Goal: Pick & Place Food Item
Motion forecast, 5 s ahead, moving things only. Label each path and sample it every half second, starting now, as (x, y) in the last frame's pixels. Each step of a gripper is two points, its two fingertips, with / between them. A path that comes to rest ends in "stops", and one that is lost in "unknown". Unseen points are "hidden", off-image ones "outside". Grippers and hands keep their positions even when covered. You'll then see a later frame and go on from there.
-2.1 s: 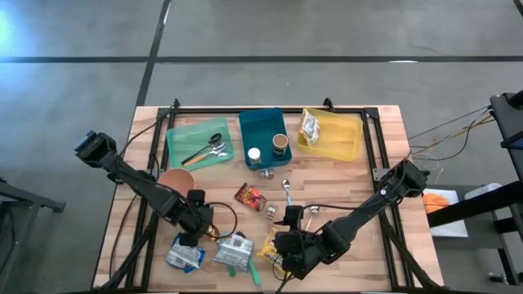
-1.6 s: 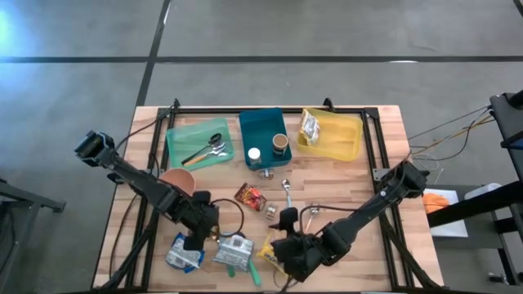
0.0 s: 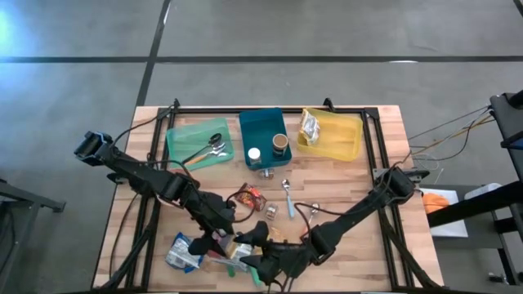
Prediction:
pink-lidded spice jar: (225, 243) (224, 246) (224, 248) (223, 250) (225, 252) (227, 255) (238, 244) (254, 226) (253, 218) (245, 219) (240, 223)
robot's left gripper: (234, 239)/(225, 254) (239, 242)/(228, 257) (239, 240)/(228, 254) (236, 243)/(224, 256) (235, 245)/(222, 258) (233, 243)/(216, 261) (227, 216)/(215, 239) (240, 203)/(233, 230) (240, 199)/(233, 226) (242, 202)/(234, 230) (245, 210)/(235, 237)
robot's right gripper: (240, 259)/(234, 240) (237, 256)/(229, 237) (237, 259)/(228, 240) (234, 254)/(229, 243) (233, 253)/(229, 242) (236, 256)/(233, 245) (245, 251)/(246, 237) (263, 238)/(269, 223) (260, 227)/(266, 212) (253, 227)/(258, 212) (248, 228)/(253, 212)

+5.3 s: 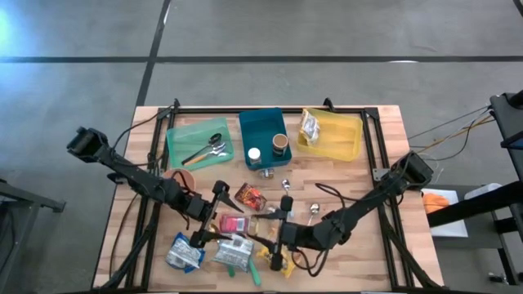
pink-lidded spice jar: (238, 225) (242, 220) (247, 216) (252, 209) (255, 180) (252, 136) (258, 113) (254, 118) (251, 124) stops
robot's left gripper: (243, 214)/(232, 240) (241, 219)/(234, 235) (240, 220)/(234, 235) (250, 207)/(248, 222) (250, 175)/(251, 189) (245, 134)/(250, 144) (250, 113)/(255, 122) (247, 117)/(252, 125) (244, 127)/(249, 134) (246, 128)/(251, 135) (245, 131)/(251, 137)
robot's right gripper: (247, 232)/(250, 216) (246, 232)/(250, 216) (246, 237)/(250, 215) (254, 225)/(264, 203) (279, 224)/(290, 204) (282, 228)/(292, 208) stops

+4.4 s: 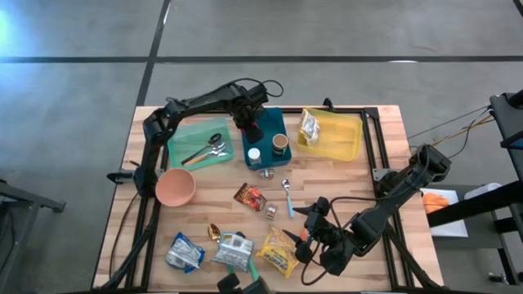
pink-lidded spice jar: (252, 126) (249, 126) (250, 133) stops
robot's left gripper: (246, 129)/(251, 136) (246, 130)/(251, 136) (246, 134)/(251, 140) (244, 136)/(250, 143) (245, 136)/(251, 143) (245, 136)/(252, 142) (243, 133)/(252, 143) (236, 119)/(246, 130) (219, 142)/(224, 161) (202, 186)/(203, 207) (206, 223)/(205, 241)

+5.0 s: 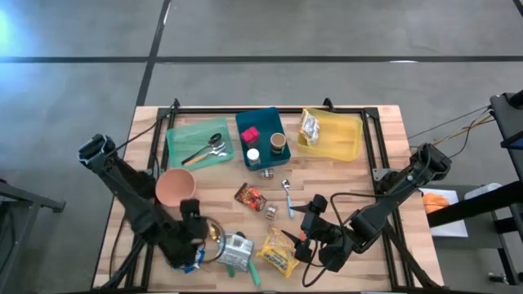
blue snack bag: (185, 253) (185, 253) (185, 253) (185, 253) hidden hidden hidden (208, 243) (222, 215) (233, 205) (237, 208)
robot's left gripper: (206, 223)/(205, 241) (200, 243)/(199, 259) (198, 247)/(196, 263) (202, 249)/(200, 264) (203, 247)/(200, 261) (201, 254)/(201, 254) (201, 253)/(201, 253) (213, 239)/(213, 239) (224, 211)/(224, 211) (236, 205)/(236, 205) (238, 205)/(238, 205)
robot's right gripper: (281, 230)/(289, 208) (280, 230)/(288, 208) (280, 230)/(289, 208) (281, 231)/(288, 209) (281, 231)/(288, 209) (281, 231)/(288, 209) (281, 231)/(288, 209) (279, 231)/(287, 210) (256, 239)/(264, 217) (239, 239)/(249, 224) (235, 237)/(246, 224)

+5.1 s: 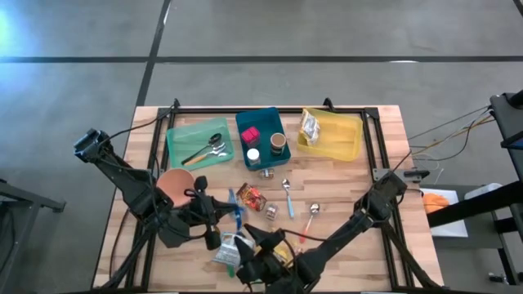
blue snack bag: (237, 209) (241, 214) (244, 219) (245, 221) (245, 223) (255, 215) (282, 187) (306, 154) (322, 125) (324, 118) (324, 118)
robot's left gripper: (238, 206)/(238, 206) (244, 214)/(244, 214) (244, 216)/(244, 216) (243, 215)/(243, 215) (232, 199)/(234, 213) (222, 194)/(225, 212) (221, 196)/(223, 214) (211, 185)/(212, 203) (209, 180)/(209, 197) stops
robot's right gripper: (236, 235)/(245, 223) (236, 230)/(241, 224) (241, 226)/(241, 225) (244, 226)/(244, 226) (246, 227)/(246, 227) (251, 220)/(251, 220) (287, 185)/(287, 185) (310, 144)/(310, 144) (323, 119)/(323, 119) (321, 109)/(321, 109) (322, 115)/(322, 115)

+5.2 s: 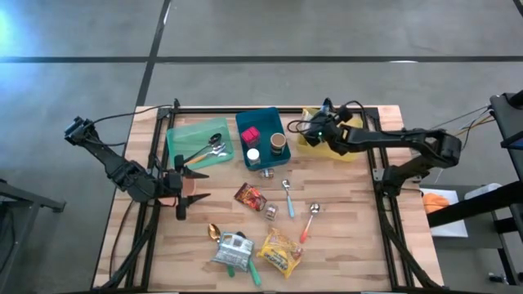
blue snack bag: (324, 119) (320, 125) (319, 127) (318, 130) stops
robot's left gripper: (209, 177)/(211, 194) (210, 177)/(211, 194) (210, 177)/(211, 194) (210, 177)/(211, 194) (210, 177)/(211, 194) (210, 177)/(211, 194) (211, 188)/(208, 206) stops
robot's right gripper: (321, 116)/(321, 116) (312, 121)/(312, 121) (307, 124)/(307, 124) (302, 129)/(304, 128) (299, 134)/(307, 127) (307, 140)/(317, 137) (307, 175)/(317, 172) (314, 202)/(324, 199) (311, 221)/(321, 219) (307, 221)/(311, 220) (307, 223)/(312, 222)

